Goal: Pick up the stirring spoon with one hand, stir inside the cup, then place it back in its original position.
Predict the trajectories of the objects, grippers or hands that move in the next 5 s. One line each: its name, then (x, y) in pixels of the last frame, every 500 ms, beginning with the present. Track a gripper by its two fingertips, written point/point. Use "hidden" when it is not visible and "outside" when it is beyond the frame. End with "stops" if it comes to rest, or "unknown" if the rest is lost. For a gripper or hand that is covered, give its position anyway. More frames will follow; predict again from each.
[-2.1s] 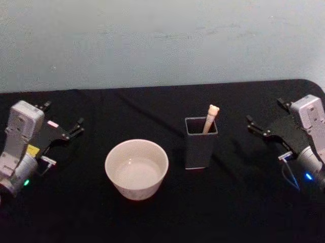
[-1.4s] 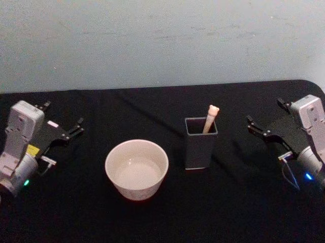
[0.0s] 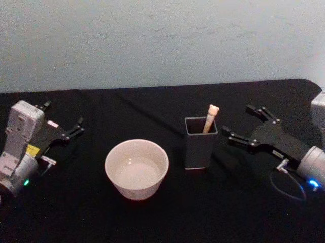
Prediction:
metal spoon with cream bear handle: (204, 134) (204, 134) (204, 134) (204, 134) (204, 134) (204, 134) (205, 134) (207, 134) (208, 128) (209, 110) (199, 89)
robot's right gripper: (225, 128)/(248, 108) (209, 124)/(231, 105) (205, 118)/(227, 100) (203, 119)/(225, 103) (204, 119)/(225, 103) (205, 117)/(222, 104) (211, 113)/(218, 108) (212, 113)/(217, 109) (214, 108)/(219, 104) (218, 88)/(223, 85) (215, 53)/(220, 50)

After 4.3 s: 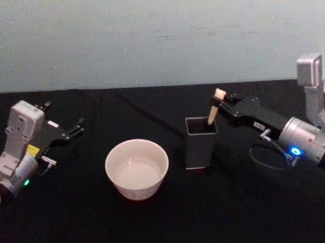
metal spoon with cream bear handle: (209, 121) (209, 92) (184, 84) (159, 125) (146, 153) (133, 162) (129, 148) (142, 139) (144, 145) (135, 160) (131, 154)
robot's right gripper: (216, 98)/(220, 95) (220, 65)/(225, 62) (195, 57)/(200, 54) (163, 100)/(167, 95) (146, 133)/(150, 127) (129, 144)/(133, 137) (122, 128)/(127, 122) (138, 113)/(143, 108) (154, 129)/(158, 124) (138, 147)/(142, 141) (122, 137)/(127, 132)

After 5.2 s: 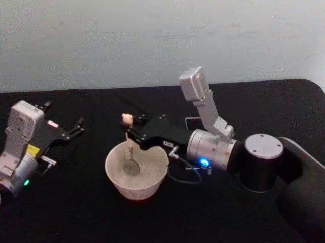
metal spoon with cream bear handle: (130, 146) (144, 139) (149, 150) (136, 160) (133, 148) (137, 133) (137, 146) (137, 158) (128, 153) (138, 133) (152, 141)
robot's right gripper: (124, 124)/(129, 120) (140, 113)/(145, 108) (150, 128)/(155, 123) (134, 141)/(138, 136) (118, 126)/(123, 121) (133, 111)/(138, 106) (151, 121)/(155, 116) (140, 139)/(144, 133) (120, 131)/(125, 126) (137, 107)/(143, 102) (153, 118)/(158, 114)

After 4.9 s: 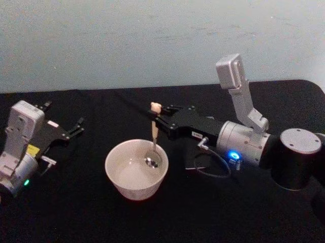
metal spoon with cream bear handle: (154, 136) (143, 161) (132, 147) (147, 124) (168, 99) (192, 82) (210, 86) (212, 102) (207, 115) (205, 126) (206, 131)
robot's right gripper: (152, 112)/(158, 108) (142, 141)/(147, 135) (127, 127)/(132, 122) (140, 112)/(146, 108) (167, 81)/(172, 78) (202, 51)/(208, 49) (223, 59)/(229, 57) (218, 76)/(223, 73) (210, 92)/(216, 90) (209, 103)/(214, 101) (209, 111)/(215, 108)

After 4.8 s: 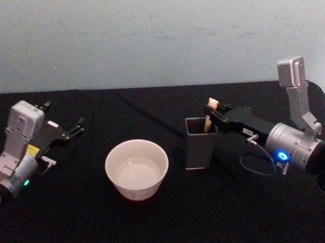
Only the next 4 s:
robot's right gripper: (209, 108)/(214, 106) (209, 112)/(215, 110) (209, 112)/(215, 110) (203, 114)/(219, 106) (200, 112)/(224, 101) (230, 64)/(261, 57) (234, 110)/(264, 99) (232, 121)/(261, 109) (232, 120)/(261, 108)

